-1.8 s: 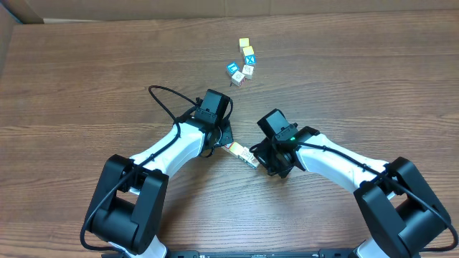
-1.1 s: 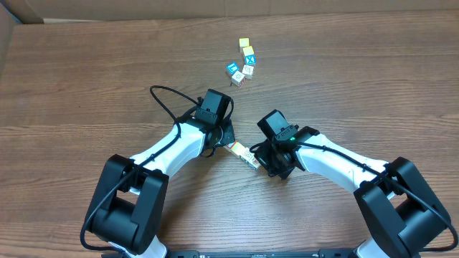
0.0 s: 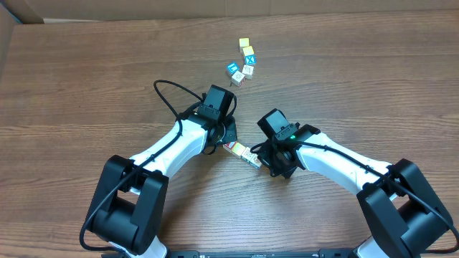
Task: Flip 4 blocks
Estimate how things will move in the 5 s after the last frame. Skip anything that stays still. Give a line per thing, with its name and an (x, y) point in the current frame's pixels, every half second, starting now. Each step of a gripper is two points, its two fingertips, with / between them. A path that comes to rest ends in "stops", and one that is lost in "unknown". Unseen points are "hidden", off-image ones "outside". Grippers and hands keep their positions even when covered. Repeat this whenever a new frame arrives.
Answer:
white picture block: (248, 156) (248, 156) (248, 156) (247, 156) (243, 157) (241, 158) stops
white picture block: (256, 162) (256, 162) (256, 162) (255, 163) (249, 166) (246, 168) hidden hidden hidden hidden hidden
robot's right gripper: (267, 163)/(269, 165) (270, 167)/(270, 167) (265, 165)/(265, 165) (264, 166)/(264, 166) (260, 169)/(260, 169) (246, 179)/(246, 179) (248, 182)/(248, 182) (251, 176)/(251, 176) stops

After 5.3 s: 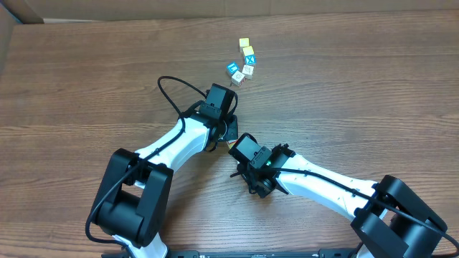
robot's left gripper: (226, 130)/(226, 130) (226, 130)/(226, 130) (229, 129)/(229, 129) (230, 127)/(230, 127) (231, 125)/(231, 125) (232, 124)/(232, 124) (209, 81)/(211, 81) (145, 96)/(167, 81) (161, 93)/(161, 92) (211, 109)/(211, 109) (218, 143)/(218, 143)
robot's right gripper: (251, 178)/(251, 178) (247, 178)/(247, 178) (246, 176)/(246, 176) (242, 176)/(242, 176) (239, 176)/(239, 176) (231, 177)/(231, 177) (216, 143)/(241, 146) (216, 141)/(241, 138) (222, 138)/(231, 136) (256, 121)/(256, 121) (258, 136)/(258, 136)

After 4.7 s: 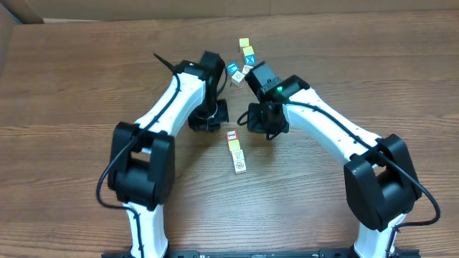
robot's left gripper: (215, 131)/(215, 131) (220, 145)/(220, 145) (222, 149)/(222, 149) (226, 148)/(226, 148) (227, 148)/(227, 148) (219, 132)/(219, 132) (222, 134)/(222, 134) (221, 135)/(221, 135) (223, 120)/(223, 120) (226, 112)/(226, 112) (229, 116)/(229, 116)
robot's right gripper: (260, 129)/(260, 129) (257, 138)/(257, 138) (257, 137)/(257, 137) (257, 137)/(257, 137) (257, 137)/(257, 137) (256, 136)/(256, 136) (255, 136)/(256, 136) (256, 136)/(256, 136) (268, 143)/(268, 143) (249, 176)/(249, 176) (247, 176)/(247, 176)

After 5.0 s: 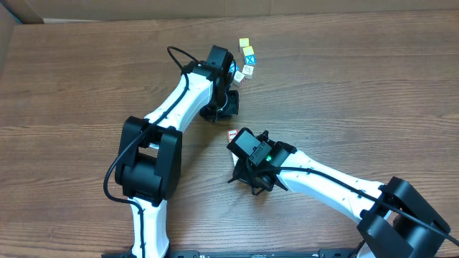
robot's left gripper: (229, 116)/(229, 116) (229, 120)/(229, 120) (229, 125)/(229, 125) (229, 124)/(229, 124) (230, 124)/(230, 124) (232, 125)/(232, 125) (236, 125)/(236, 125) (236, 125)/(236, 125) (235, 114)/(235, 114) (188, 106)/(193, 104) (161, 114)/(191, 101)
robot's right gripper: (247, 176)/(247, 176) (247, 181)/(247, 181) (246, 180)/(246, 180) (245, 179)/(245, 179) (243, 176)/(243, 176) (242, 174)/(242, 174) (240, 174)/(240, 174) (239, 175)/(239, 175) (247, 178)/(247, 178) (277, 129)/(306, 135) (295, 121)/(328, 129)

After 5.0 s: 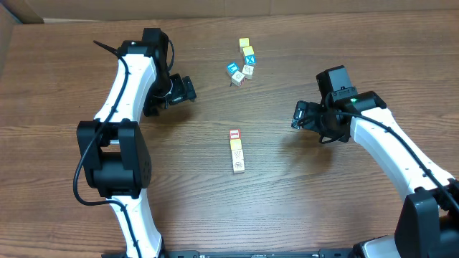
robot's right gripper: (295, 121)/(328, 129) (295, 121)/(328, 129) (295, 121)/(328, 129) (295, 121)/(328, 129) (308, 102)/(343, 111) (324, 103)/(362, 109) (365, 137)/(404, 138) (377, 159)/(418, 157) (388, 156)/(437, 139) (354, 149)/(401, 135) (336, 146)/(374, 140)

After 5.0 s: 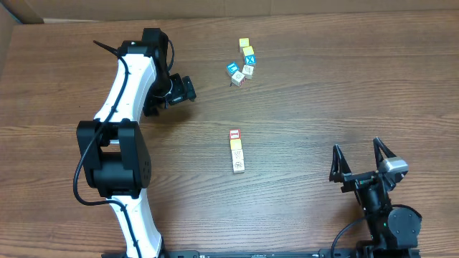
robot's left gripper: (161, 113)/(191, 101) (161, 113)/(191, 101) (161, 113)/(191, 101) (161, 113)/(191, 101) (161, 113)/(191, 101) (157, 105)/(188, 91) (99, 95)/(144, 77) (88, 157)/(134, 138) (102, 142)/(141, 129) (71, 148)/(115, 152) (102, 143)/(140, 144)

